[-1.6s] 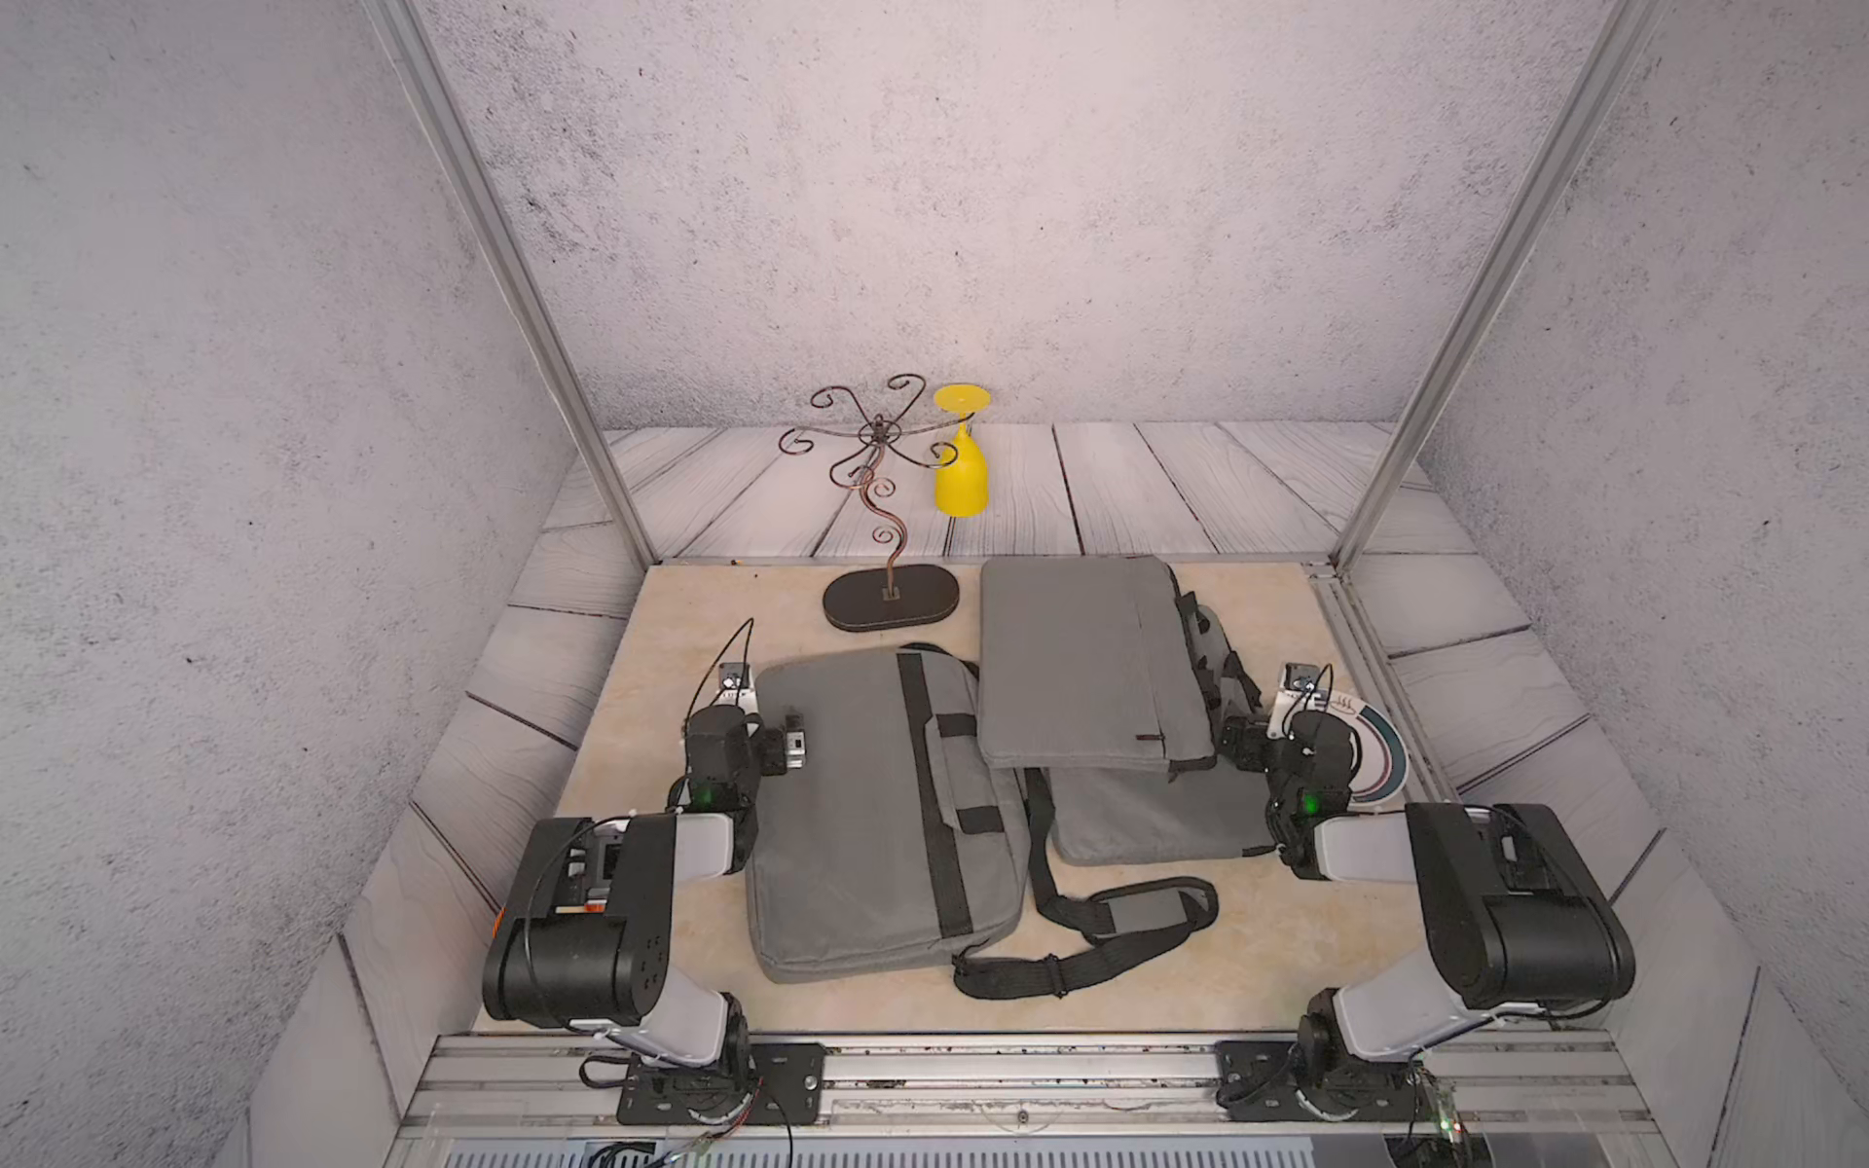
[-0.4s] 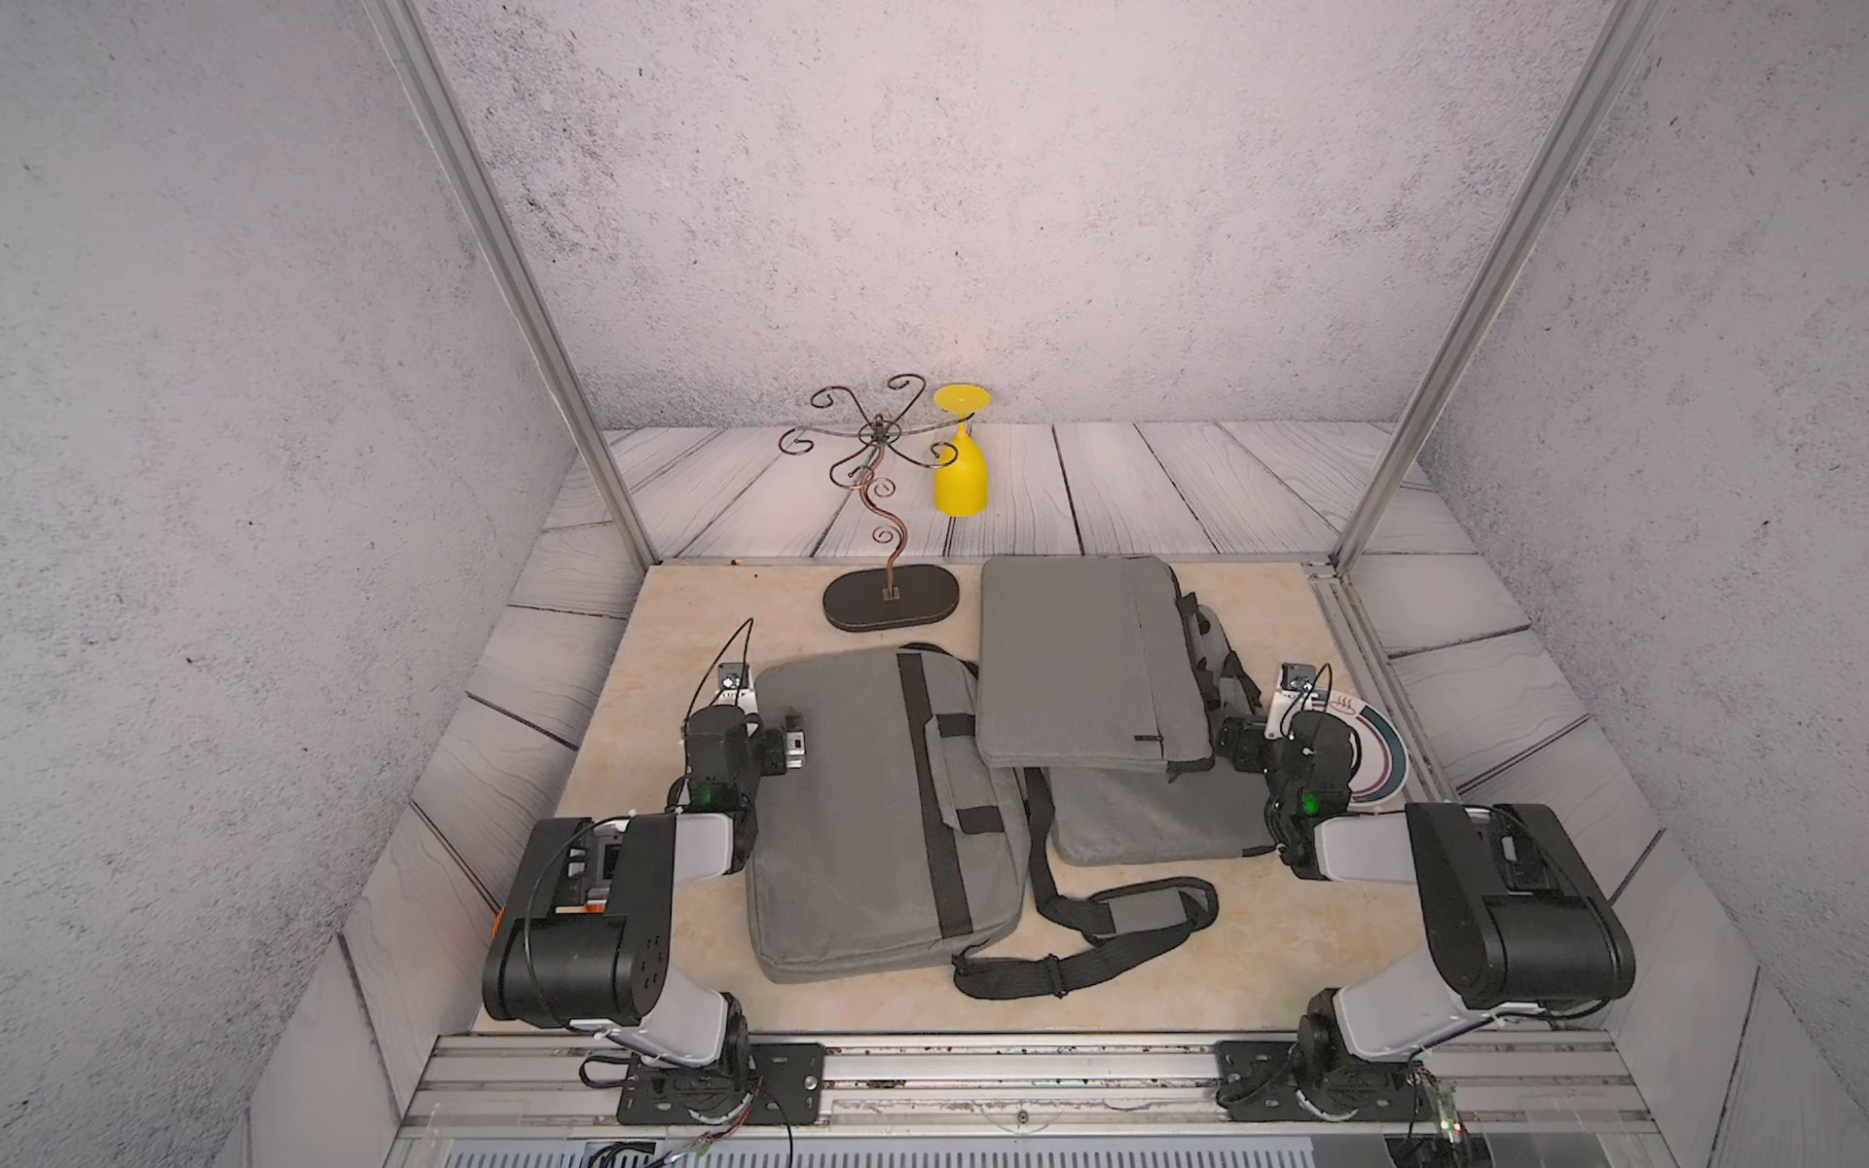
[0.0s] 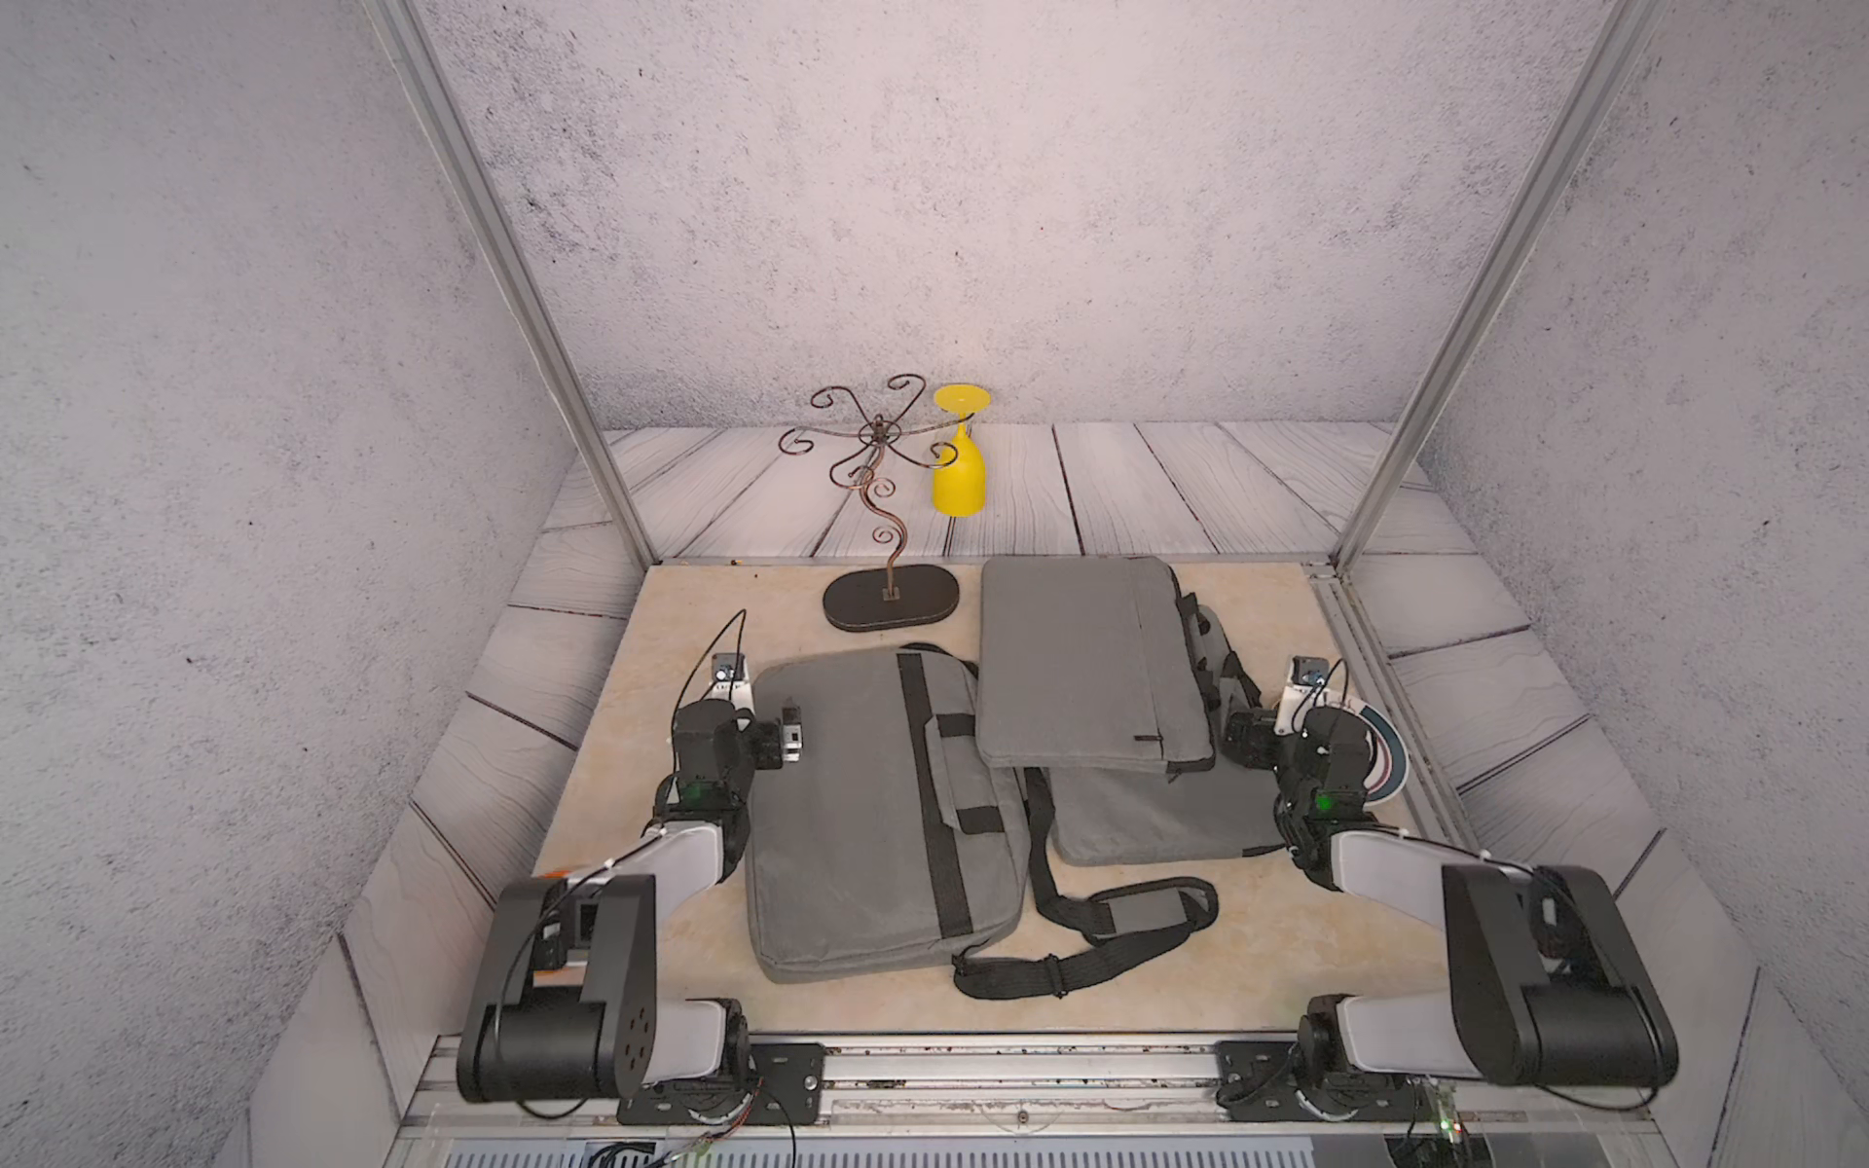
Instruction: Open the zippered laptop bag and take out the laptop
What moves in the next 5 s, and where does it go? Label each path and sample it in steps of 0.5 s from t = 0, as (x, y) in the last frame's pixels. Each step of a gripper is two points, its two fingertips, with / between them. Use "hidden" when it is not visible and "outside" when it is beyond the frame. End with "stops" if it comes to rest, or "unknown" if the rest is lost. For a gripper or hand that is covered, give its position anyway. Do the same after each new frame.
grey laptop bag with shoulder strap: (882, 809) (882, 809) (882, 809) (882, 809) (881, 808) (876, 803) (863, 776) (850, 750) (846, 745) stops
robot's left gripper: (713, 705)/(787, 702) (720, 695)/(793, 676) (735, 815)/(803, 771) (736, 839)/(785, 811) (752, 826)/(774, 816) (754, 807)/(756, 806) (742, 764)/(744, 764) (738, 721)/(740, 721) (742, 720)/(744, 720) (741, 720)/(743, 720) (732, 743)/(735, 743)
robot's right gripper: (1234, 698)/(1309, 705) (1209, 652)/(1281, 650) (1108, 719)/(1170, 710) (1024, 724)/(1087, 700) (963, 719)/(1023, 686) (982, 721)/(1029, 689) (1046, 727)/(1090, 699) (1012, 727)/(1059, 715) (950, 761)/(988, 765) (936, 802)/(955, 805) (937, 777)/(939, 777)

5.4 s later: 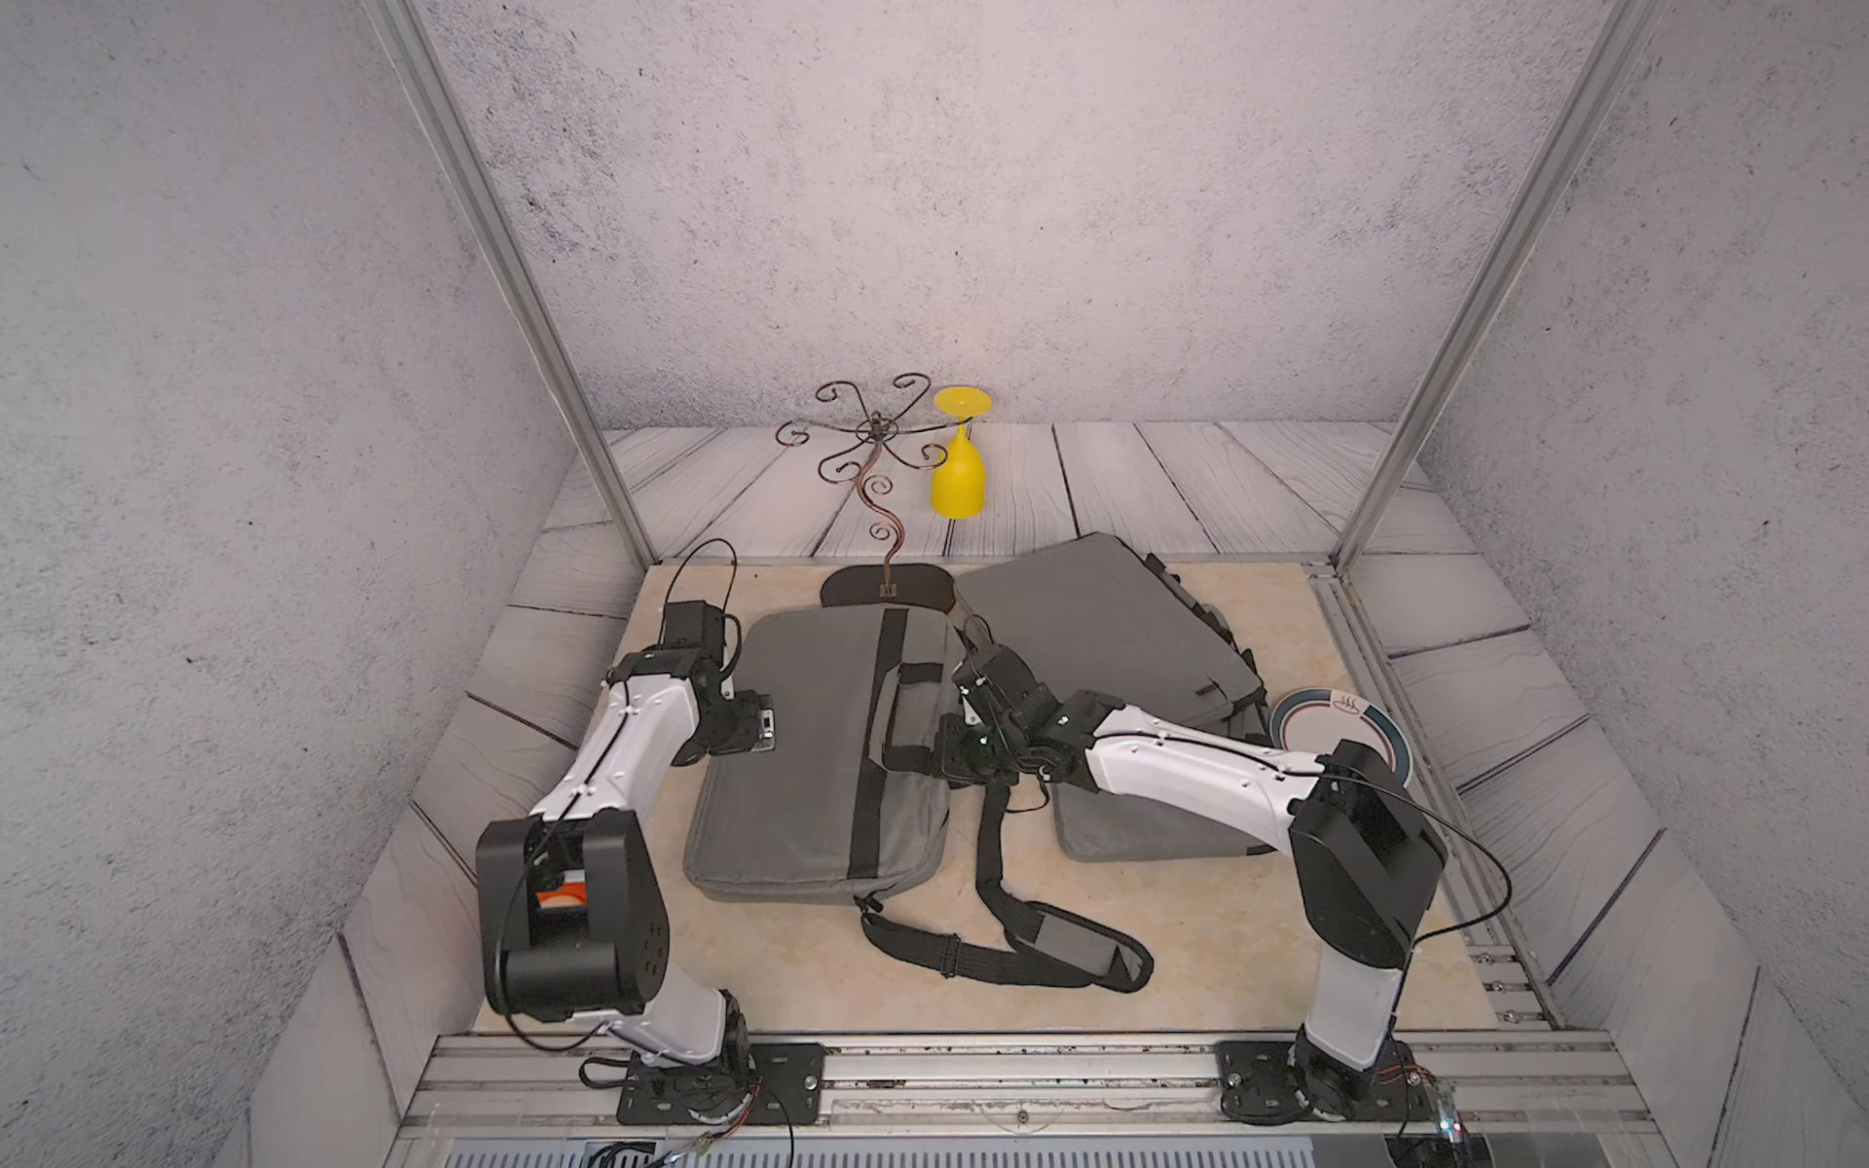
grey laptop bag with shoulder strap: (829, 753) (829, 753) (833, 753) (837, 753) (841, 753) (847, 753) (852, 753) (858, 753) stops
robot's left gripper: (699, 750)/(763, 740) (750, 809)/(825, 789) (823, 924)/(891, 914) (833, 928)/(884, 921) (805, 925)/(824, 921) (772, 907)/(801, 898) (732, 909)/(783, 867) (771, 898)/(787, 880) (792, 884)/(796, 880) stops
robot's right gripper: (930, 759)/(932, 760) (934, 760)/(936, 761) (938, 758)/(940, 758) (944, 763)/(946, 764) (950, 766)/(952, 766) (957, 767)/(959, 767) (962, 766)/(964, 766) (966, 761)/(971, 762) (978, 788)/(1017, 785) (1009, 846)/(1036, 825) (959, 924)/(973, 899)

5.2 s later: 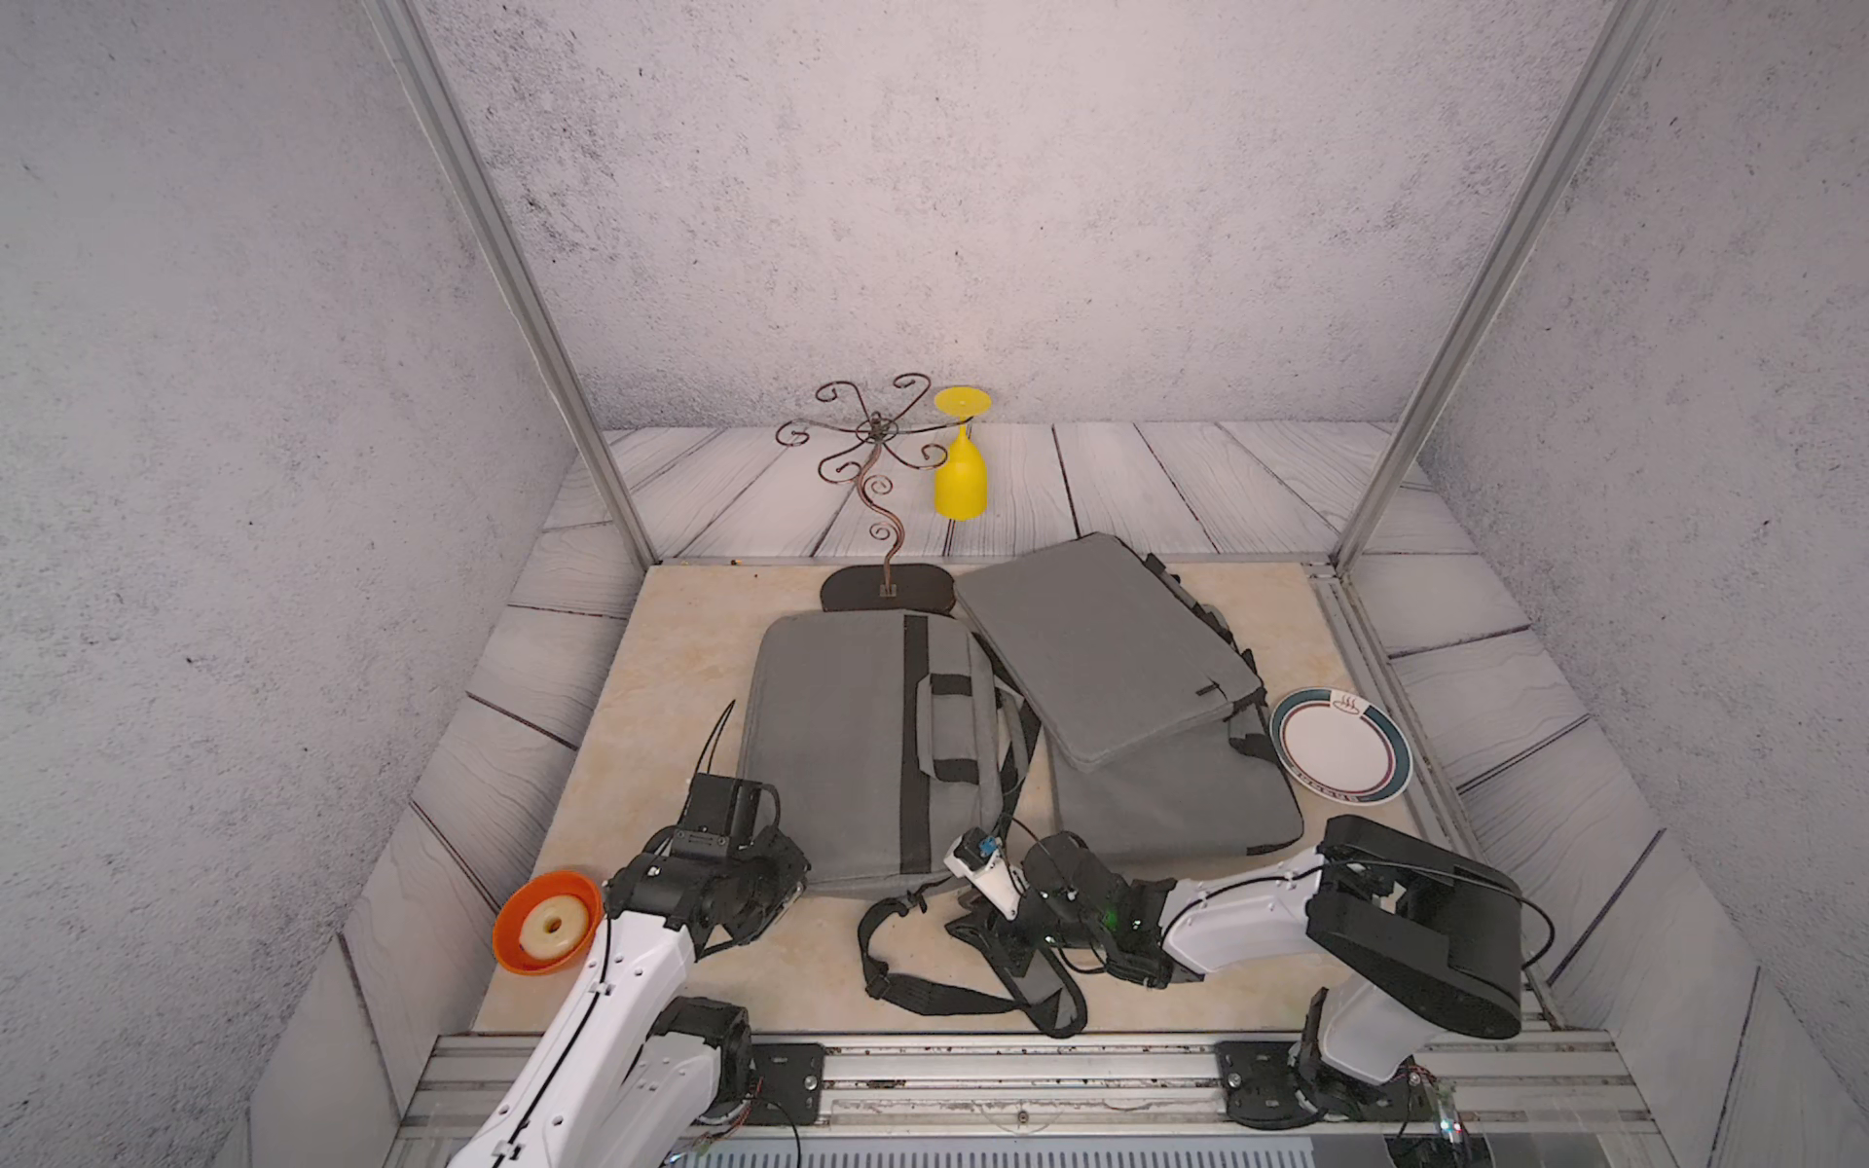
robot's left gripper: (799, 886)/(802, 881) (800, 886)/(803, 882) (800, 886)/(803, 882) (799, 886)/(803, 882) (797, 886)/(801, 882) (793, 887)/(797, 884) (793, 886)/(796, 883) (790, 885)/(793, 882) (788, 882)/(792, 879) (774, 861)/(779, 859) (743, 807)/(747, 804)
robot's right gripper: (948, 927)/(961, 903) (919, 918)/(928, 899) (913, 910)/(918, 900) (926, 911)/(930, 904) (943, 906)/(947, 900) (978, 881)/(982, 877) (992, 867)/(998, 861) (976, 799)/(1025, 779) (970, 804)/(1002, 801) (969, 816)/(970, 816) (922, 814)/(924, 814)

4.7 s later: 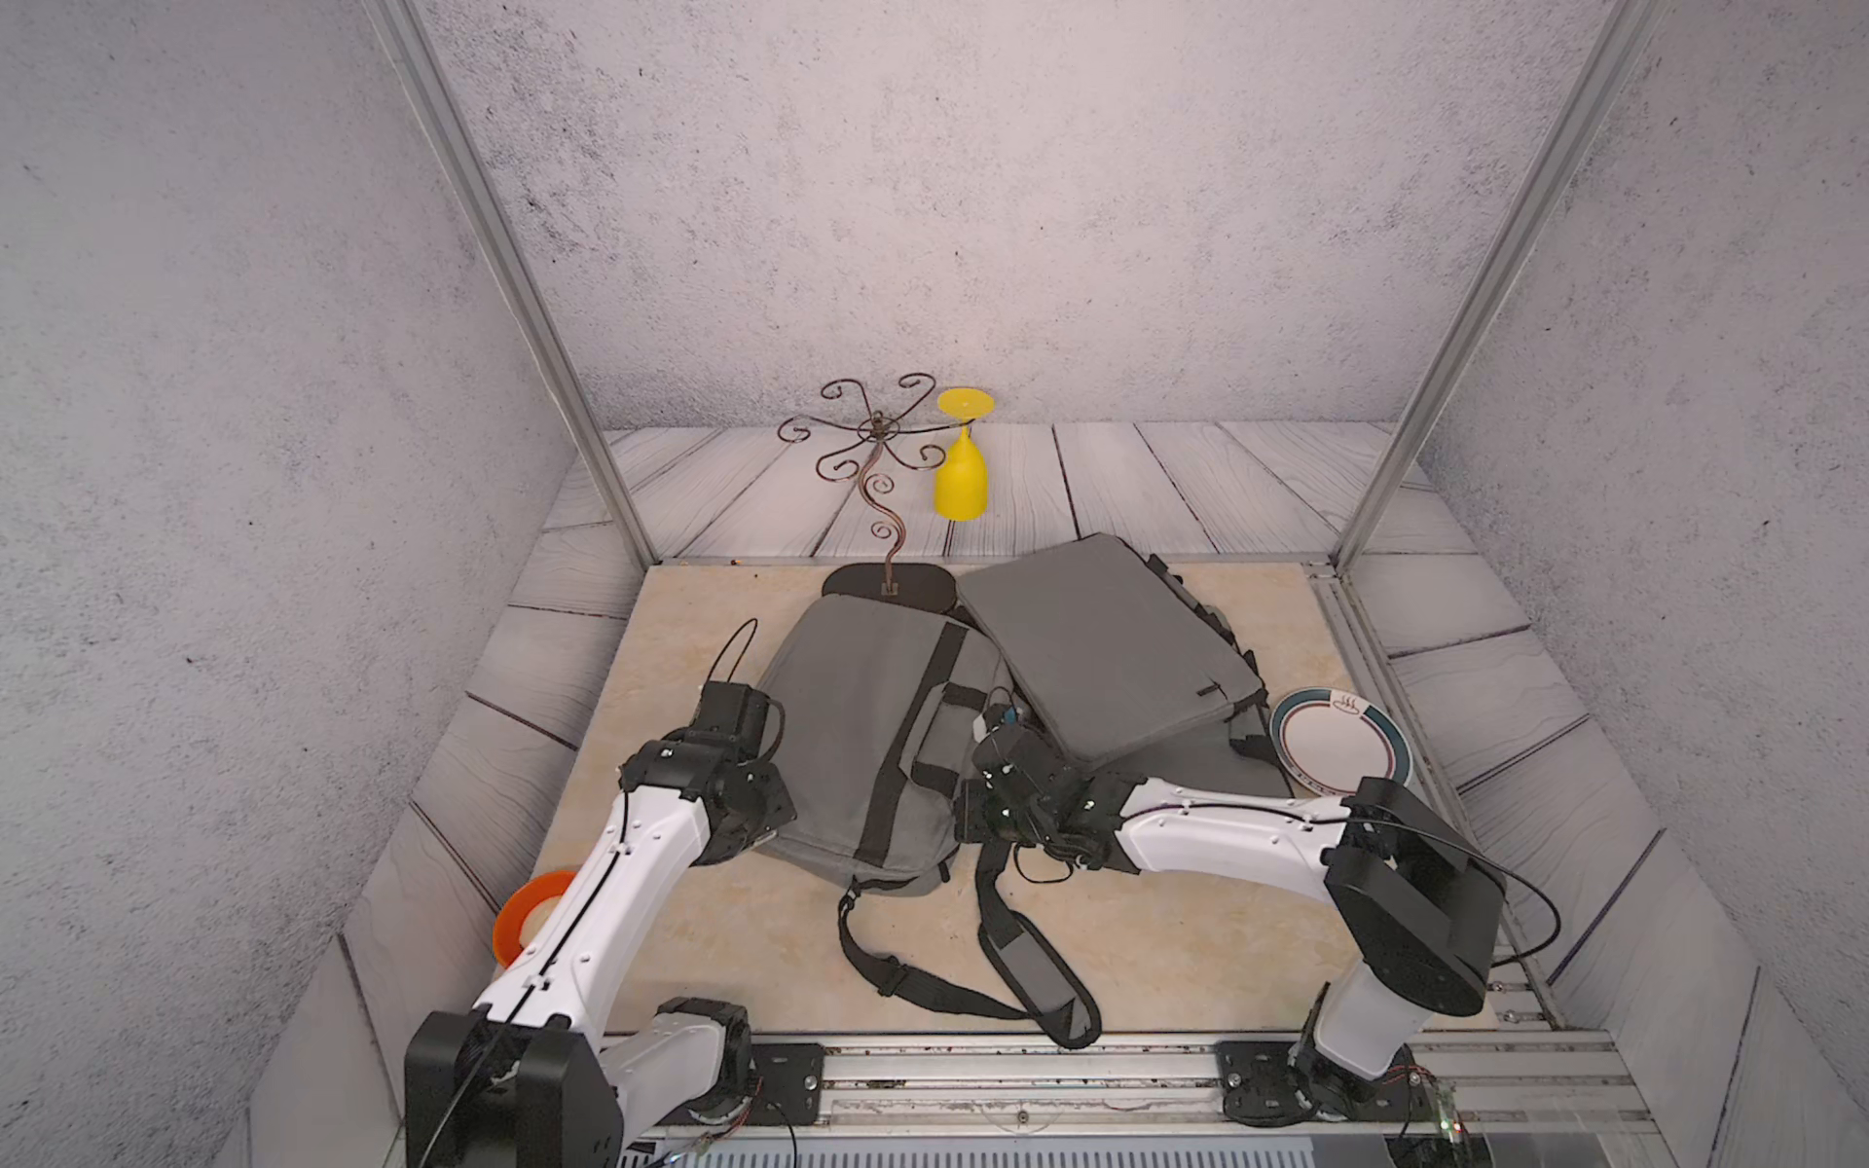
robot's left gripper: (761, 828)/(765, 826) (732, 791)/(736, 790) (727, 754)/(732, 753) (723, 733)/(753, 725) (705, 740)/(772, 706) (737, 897)/(786, 838) (767, 891)/(789, 858) (771, 850)/(773, 849) (783, 823)/(785, 822) (799, 833)/(801, 831) (806, 847)/(807, 845)
robot's right gripper: (953, 810)/(955, 810) (900, 826)/(902, 826) (848, 858)/(850, 857) (808, 868)/(831, 863) (820, 883)/(867, 862) (874, 888)/(929, 851) (895, 898)/(950, 862) (876, 901)/(927, 866) (825, 939)/(861, 905) (813, 919)/(842, 886) (794, 900)/(817, 875)

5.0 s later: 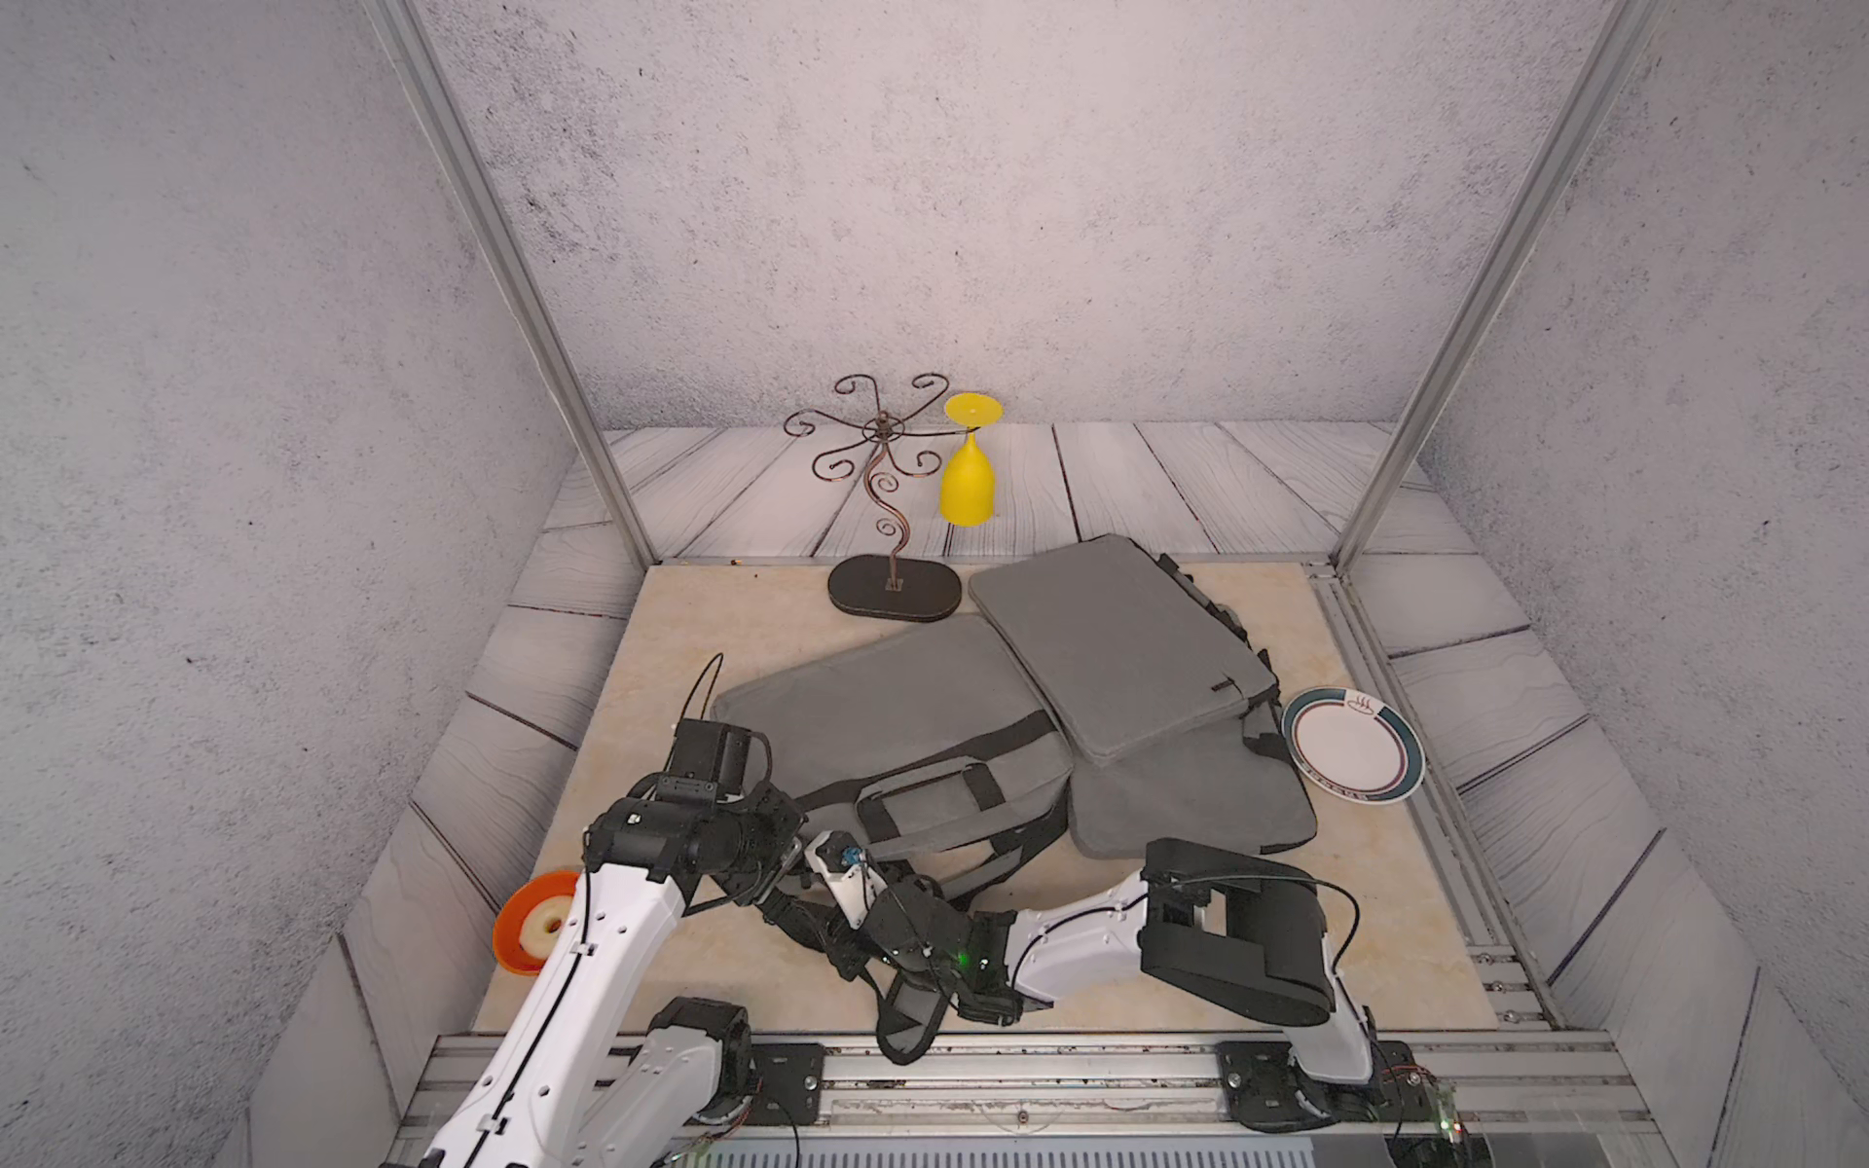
robot's right gripper: (794, 900)/(817, 875) (795, 882)/(810, 869) (802, 882)/(805, 879) (816, 894)/(817, 892) (849, 893)/(850, 892) (867, 877)/(868, 876) (841, 884)/(858, 865) (818, 905)/(841, 871) (823, 882)/(840, 859) (828, 862)/(839, 850) (860, 860)/(861, 858)

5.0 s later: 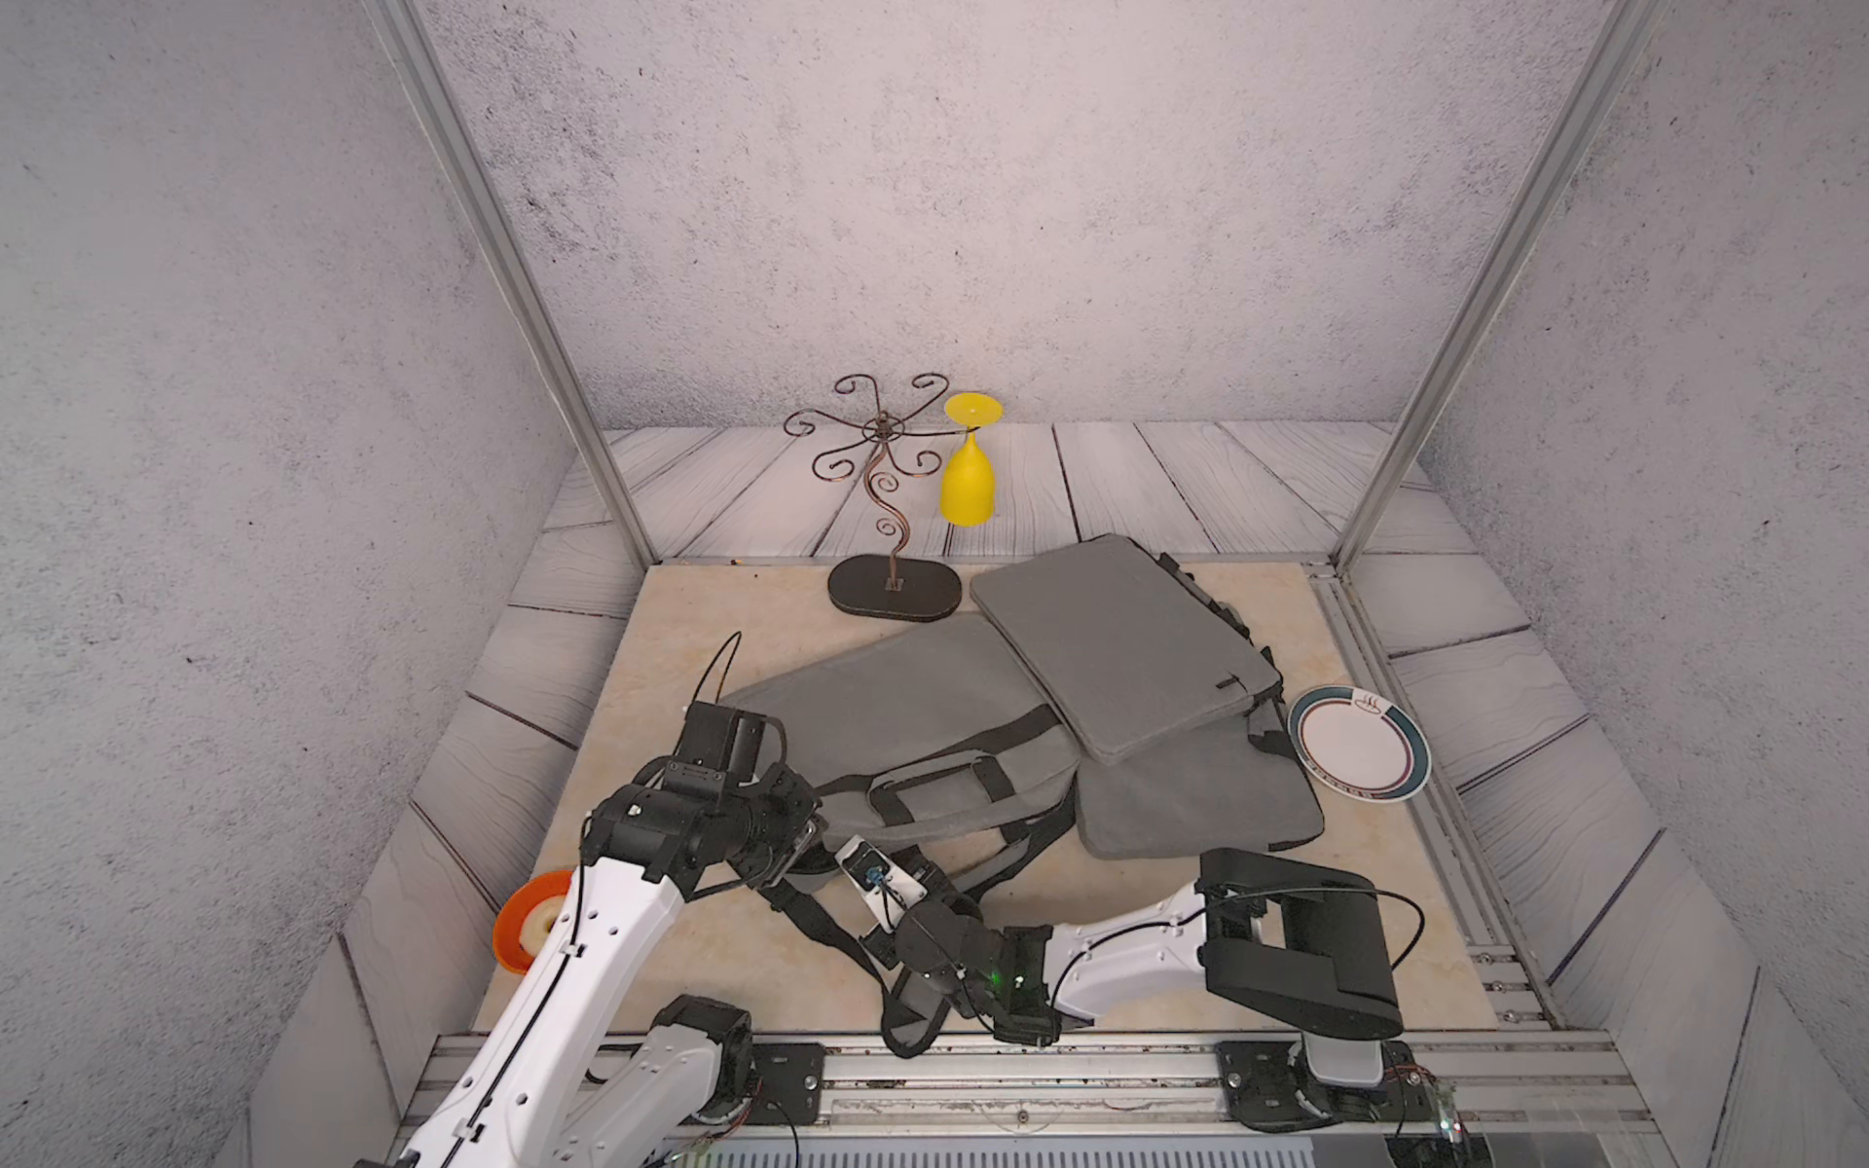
robot's left gripper: (822, 827)/(823, 825) (793, 829)/(795, 827) (757, 823)/(759, 822) (745, 824)/(747, 822) (742, 841)/(766, 823) (783, 787)/(835, 792) (888, 801)/(918, 864) (918, 830)/(928, 899) (908, 823)/(913, 845) (917, 769)/(920, 773) (908, 735)/(913, 737)
robot's right gripper: (860, 860)/(861, 858) (916, 856)/(917, 855) (1024, 813)/(1026, 812) (1084, 786)/(1086, 786) (1082, 788)/(1084, 787) (1070, 779)/(1079, 774) (1077, 775)/(1113, 763) (1099, 807)/(1150, 801) (1094, 820)/(1144, 818) (1076, 804)/(1122, 811) (1017, 776)/(1053, 801)

